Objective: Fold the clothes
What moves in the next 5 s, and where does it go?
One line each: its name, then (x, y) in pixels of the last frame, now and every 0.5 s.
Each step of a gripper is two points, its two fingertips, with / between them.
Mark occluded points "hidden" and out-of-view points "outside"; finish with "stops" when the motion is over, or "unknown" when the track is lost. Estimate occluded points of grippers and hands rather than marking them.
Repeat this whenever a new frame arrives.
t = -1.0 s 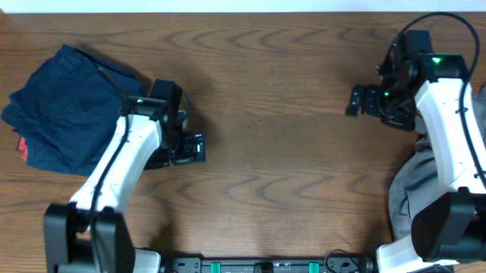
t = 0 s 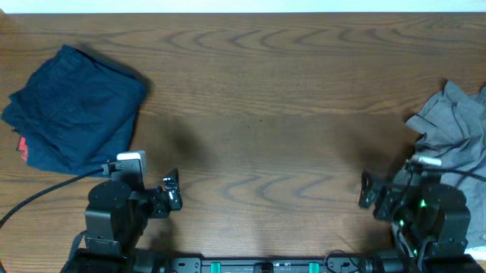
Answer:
robot's left gripper: (136, 174)/(178, 172) (136, 176)/(178, 174) (136, 176)/(178, 174) (136, 176)/(178, 174) (136, 176)/(178, 174) (136, 176)/(178, 174) (123, 175)/(164, 169) (133, 155)/(172, 154) (138, 155)/(177, 156) stops
robot's right gripper: (364, 177)/(407, 184) (363, 189)/(406, 197) (361, 166)/(404, 167) (350, 153)/(391, 151) stops

